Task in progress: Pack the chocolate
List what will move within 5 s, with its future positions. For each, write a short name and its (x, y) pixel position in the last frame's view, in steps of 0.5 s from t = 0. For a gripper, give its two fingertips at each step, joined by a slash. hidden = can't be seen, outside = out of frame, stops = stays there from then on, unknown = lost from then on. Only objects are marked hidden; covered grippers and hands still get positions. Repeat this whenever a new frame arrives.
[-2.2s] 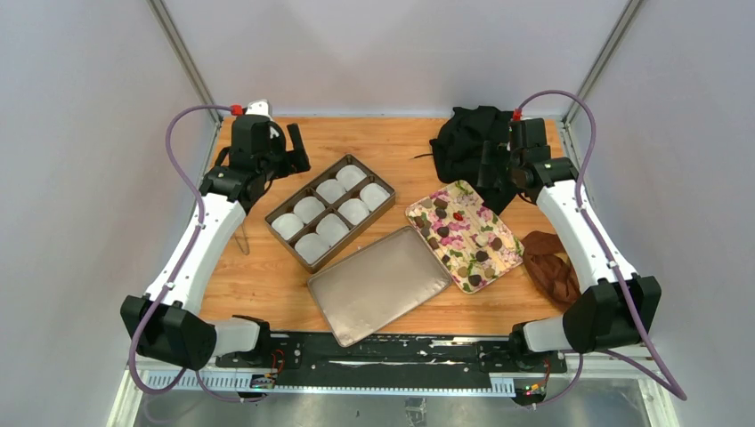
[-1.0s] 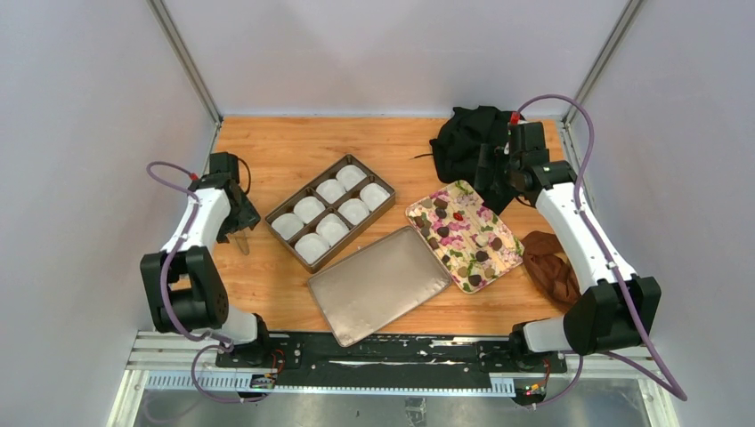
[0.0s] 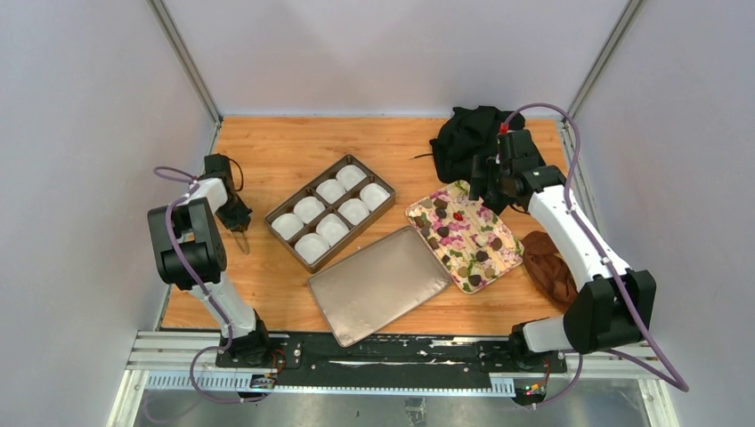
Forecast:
metal tongs with black tips: (236, 223) (253, 187) (318, 159) (388, 149) (402, 155) stops
robot's left gripper: (242, 230)/(245, 228) (242, 211)/(242, 211) (333, 139)/(333, 139) (397, 150)/(397, 150) (409, 157)/(409, 157) (399, 164)/(416, 154) (375, 132)/(397, 126) (299, 171)/(323, 164) (296, 177)/(320, 170) (302, 182)/(325, 175) (299, 175)/(323, 170)
robot's right gripper: (475, 194)/(509, 197) (472, 192)/(506, 195) (470, 190)/(504, 193) (474, 194)/(508, 198) (476, 199)/(511, 203) (477, 203)/(512, 208) (447, 174)/(481, 175) (410, 169)/(428, 164) (402, 183)/(420, 178) (403, 183)/(411, 181) (402, 184)/(406, 184)

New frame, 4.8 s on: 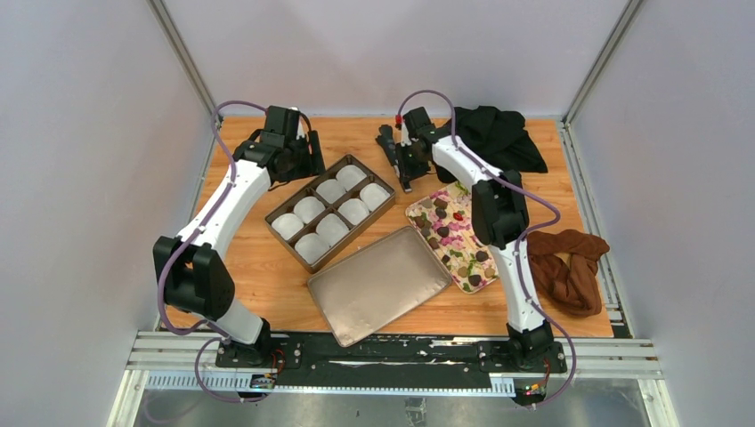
metal tongs with black tips: (395, 158) (405, 159) (400, 159) (403, 159) (403, 159) (411, 160) stops
robot's left gripper: (300, 175)/(323, 170) (299, 174)/(323, 169) (301, 176)/(325, 170) (304, 176)/(327, 170) (304, 176)/(327, 170) (303, 176)/(327, 170) (303, 176)/(327, 171) (298, 174)/(323, 170) (284, 172)/(312, 168) stops
robot's right gripper: (402, 181)/(407, 180) (409, 183)/(412, 185) (411, 176)/(423, 184) (412, 173)/(426, 178) (402, 179)/(409, 182) (411, 181)/(412, 181) (405, 186)/(418, 181) (404, 151)/(431, 146) (405, 170)/(431, 168) (407, 172)/(424, 172) (408, 167)/(419, 167)

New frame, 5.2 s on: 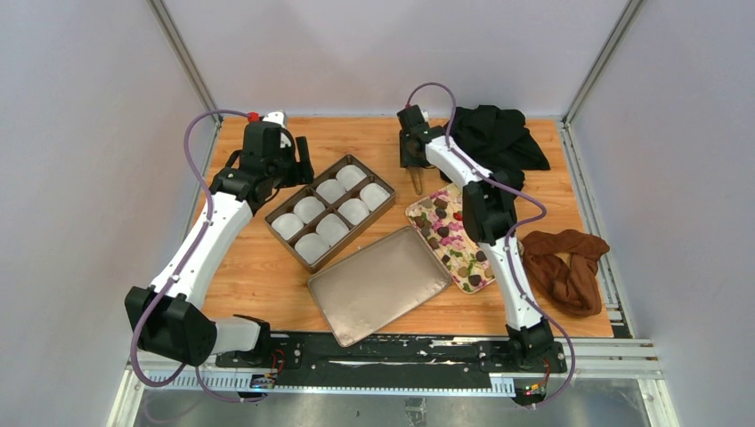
metal tongs with black tips: (413, 163) (404, 165) (399, 166) (409, 168) (425, 171) (441, 187) (456, 214) (463, 226) stops
robot's right gripper: (406, 167)/(417, 167) (399, 170)/(408, 169) (394, 177)/(411, 174) (402, 174)/(402, 174) (414, 164)/(415, 164) (455, 225)/(456, 225) (462, 234)/(467, 234) (458, 236)/(466, 235) (455, 235)/(466, 233) (461, 235)/(471, 232) (463, 233)/(467, 232)

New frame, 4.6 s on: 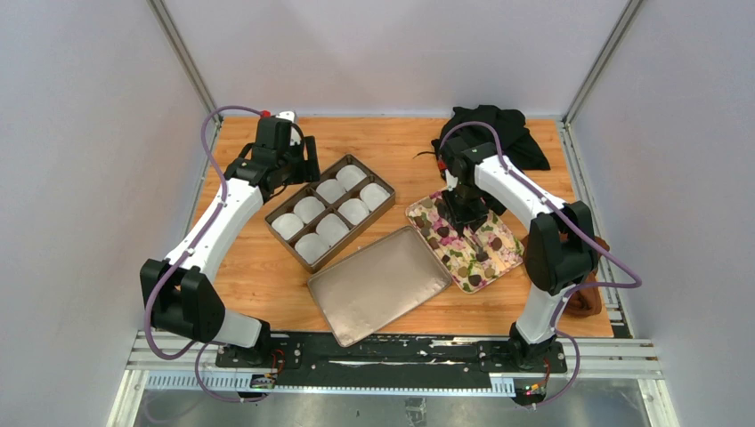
metal tongs with black tips: (464, 223) (462, 219) (440, 208) (385, 184) (371, 189) (369, 191) (372, 184) (415, 185) (452, 201) (461, 216) (459, 215)
dark oval chocolate: (442, 204) (442, 200) (420, 189) (363, 163) (351, 171) (349, 175) stops
robot's left gripper: (291, 174)/(318, 171) (291, 174)/(318, 171) (278, 178)/(304, 173) (264, 188)/(290, 179) (265, 190)/(291, 181) (266, 190)/(292, 181) (265, 189)/(291, 181) (266, 189)/(292, 181) (274, 190)/(299, 182) stops
robot's right gripper: (461, 236)/(472, 233) (462, 233)/(465, 233) (447, 209)/(450, 208) (381, 190)/(384, 188) (372, 197)/(374, 196) (371, 201)/(379, 198) (371, 200)/(379, 197) (403, 176)/(408, 174) (468, 229)/(476, 228) (456, 228)/(466, 226) (458, 224)/(464, 222)

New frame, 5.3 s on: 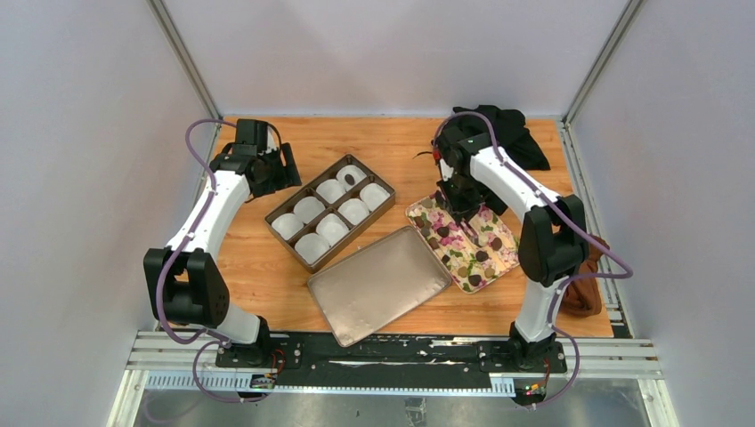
metal tongs with black tips: (459, 216) (421, 179) (363, 188) (355, 199) (352, 201) (364, 196) (456, 220) (467, 248) (462, 246) (461, 245) (459, 239)
brown rectangular chocolate: (441, 196) (400, 156) (341, 167) (333, 183) (332, 192) stops
robot's left gripper: (274, 190)/(299, 182) (268, 184)/(293, 175) (255, 186)/(280, 175) (254, 187)/(279, 177) (255, 187)/(280, 177) (256, 188)/(280, 177) (265, 187)/(289, 177) stops
robot's right gripper: (460, 224)/(465, 222) (427, 190)/(432, 188) (367, 196)/(372, 194) (357, 209)/(361, 206) (354, 212)/(362, 207) (360, 203)/(364, 201) (451, 221)/(456, 220) (464, 258)/(473, 255) (454, 261)/(464, 258) (457, 262)/(466, 259) (461, 259)/(467, 257)

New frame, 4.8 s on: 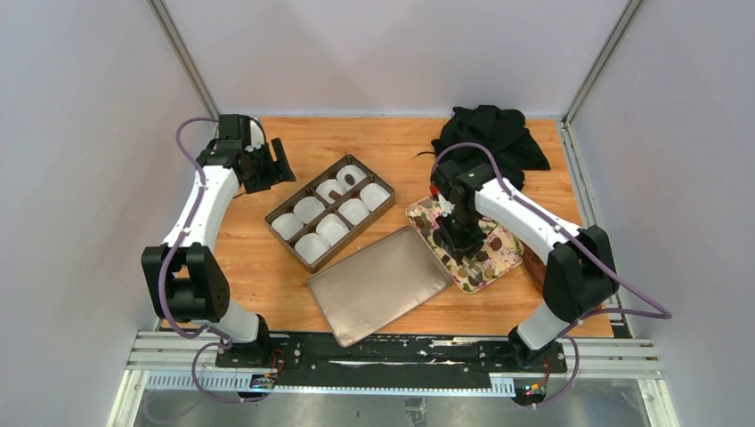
metal tongs with black tips: (461, 245) (441, 225) (375, 205) (359, 211) (344, 217) (330, 222) (337, 209) (431, 219) (447, 232) (441, 234) (439, 235)
brown round chocolate: (441, 217) (419, 203) (346, 185) (331, 193) (316, 200) (303, 208) stops
robot's left gripper: (271, 186)/(294, 178) (270, 186)/(294, 177) (253, 195)/(277, 184) (250, 195)/(274, 183) (248, 197)/(273, 185) (249, 201)/(274, 189) (249, 201)/(274, 189) (252, 198)/(276, 186) stops
robot's right gripper: (460, 262)/(466, 260) (453, 231)/(458, 229) (371, 214)/(375, 212) (335, 225)/(339, 222) (337, 230)/(340, 227) (334, 230)/(341, 225) (340, 220)/(342, 218) (440, 212)/(443, 211) (449, 244)/(455, 243) (441, 240)/(449, 237) (441, 242)/(449, 239)

